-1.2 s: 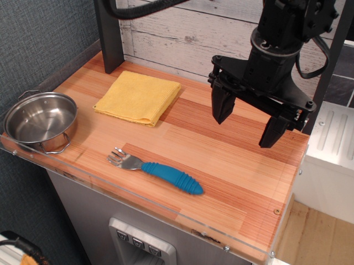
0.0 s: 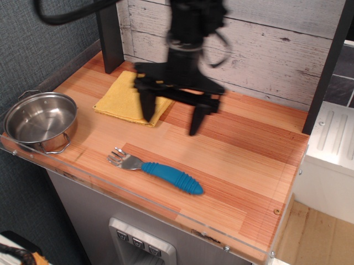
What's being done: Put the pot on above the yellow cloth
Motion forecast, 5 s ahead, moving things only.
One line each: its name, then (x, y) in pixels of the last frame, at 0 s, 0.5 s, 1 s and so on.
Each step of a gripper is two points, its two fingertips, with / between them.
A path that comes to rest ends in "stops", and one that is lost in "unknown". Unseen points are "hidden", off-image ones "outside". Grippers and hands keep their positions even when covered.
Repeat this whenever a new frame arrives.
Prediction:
steel pot: (41, 123) (41, 123) (41, 123) (41, 123) (41, 123) (38, 121) (35, 118) (43, 105) (67, 82) (101, 63) (124, 68)
black robot gripper: (149, 122)/(191, 135) (99, 120)/(141, 127) (59, 121)/(100, 124) (51, 126)/(90, 129) (54, 131)/(87, 134) (60, 130)/(77, 132) (65, 126)/(72, 128) (75, 114)/(82, 116) (98, 92)/(106, 95) (131, 71)/(138, 73) (150, 73)/(159, 76)

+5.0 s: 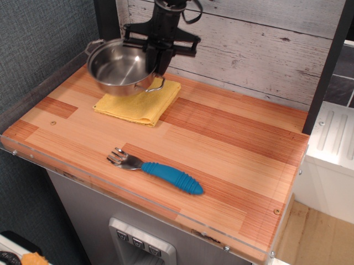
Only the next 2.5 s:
steel pot: (124, 68) (133, 72) (139, 79) (141, 86) stops
black robot gripper: (150, 73)/(159, 76) (157, 76)/(166, 78) (163, 83)/(172, 85) (160, 87)/(175, 89) (148, 75)/(178, 77) (136, 57)/(175, 63)

